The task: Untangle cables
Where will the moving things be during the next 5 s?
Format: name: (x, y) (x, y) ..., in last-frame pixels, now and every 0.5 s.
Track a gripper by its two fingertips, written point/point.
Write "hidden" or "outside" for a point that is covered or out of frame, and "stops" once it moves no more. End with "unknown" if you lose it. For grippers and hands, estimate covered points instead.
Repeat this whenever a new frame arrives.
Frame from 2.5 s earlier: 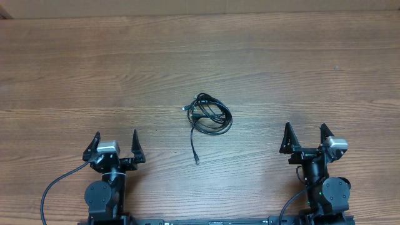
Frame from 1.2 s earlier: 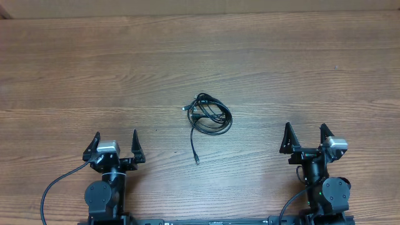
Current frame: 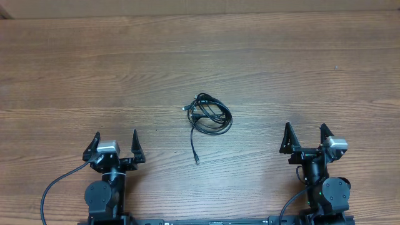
robot's left gripper: (100, 134)/(134, 131) (100, 134)/(134, 131) (100, 134)/(134, 131) (100, 134)/(134, 131) (99, 134)/(132, 130) (99, 134)/(132, 130) (98, 133)/(132, 129) (99, 131)/(133, 129) (91, 135)/(130, 135) (99, 142)/(136, 142) (129, 134)/(158, 134)

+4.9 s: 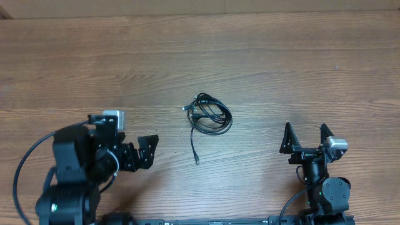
robot's left gripper: (125, 135)/(156, 136) (134, 120)/(160, 116) (151, 127)/(163, 121) (163, 111)/(163, 111) (181, 117)/(181, 116) (180, 124)/(181, 124) (194, 125)/(194, 125) (193, 124)/(195, 124) (192, 124)/(196, 124) (189, 124)/(198, 123) (186, 124)/(200, 122)
robot's right gripper: (289, 124)/(321, 125) (289, 124)/(321, 125) (289, 124)/(321, 125) (289, 124)/(321, 125) (289, 124)/(321, 125) (289, 124)/(321, 125) (289, 124)/(321, 125) (287, 124)/(317, 125) (273, 131)/(292, 128) (280, 124)/(298, 126) (260, 92)/(281, 107)

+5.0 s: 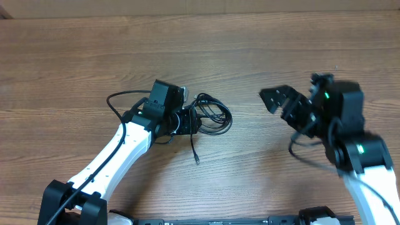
black cable bundle: (209, 116) (209, 116) (209, 116) (209, 116) (209, 116) (209, 116) (209, 116) (209, 116) (209, 117) (198, 129) (197, 133)
robot's left gripper: (186, 124)/(200, 122) (178, 122)/(199, 120) (176, 122)/(199, 120) (175, 122)/(200, 120) (175, 122)/(200, 119) (175, 122)/(200, 119) (175, 122)/(201, 119) (175, 122)/(201, 119) (174, 122)/(201, 119) (164, 124)/(191, 119) (160, 125)/(187, 118)
robot's right gripper: (260, 92)/(281, 107) (235, 94)/(249, 110) (233, 107)/(240, 115) (228, 98)/(248, 118) (234, 96)/(254, 116) (234, 100)/(254, 119) (238, 104)/(250, 115) (240, 108)/(243, 110) (215, 115)/(218, 118) (200, 132)/(201, 132) (195, 135)/(197, 136)

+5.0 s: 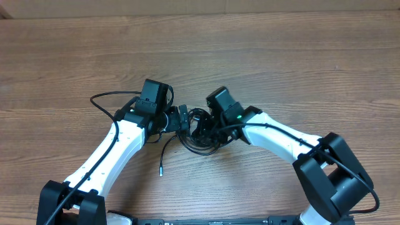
robot's right gripper: (195, 135)/(197, 136) (214, 121)/(223, 126) (213, 119)/(231, 127) (211, 119)/(234, 129) (210, 117)/(233, 127) (210, 117)/(234, 126) (211, 116)/(234, 126) (210, 115)/(233, 125) (210, 115)/(233, 125) (210, 116)/(234, 125) (214, 113)/(237, 124)

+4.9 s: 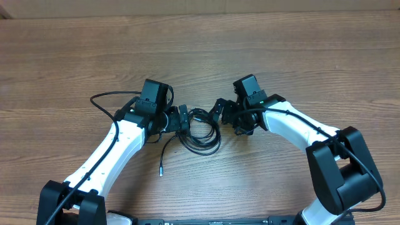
black cable bundle: (198, 133) (198, 133) (198, 133) (196, 133) (194, 132) (194, 132) (190, 131) stops
robot's right gripper: (212, 115)/(235, 125) (222, 118)/(234, 123) (225, 128)/(235, 133) (211, 139)/(220, 142) (202, 142)/(211, 145) (212, 128)/(224, 132) (202, 131)/(214, 133) (192, 135)/(208, 137) (192, 134)/(213, 137) (194, 131)/(217, 133) (195, 129)/(218, 131)

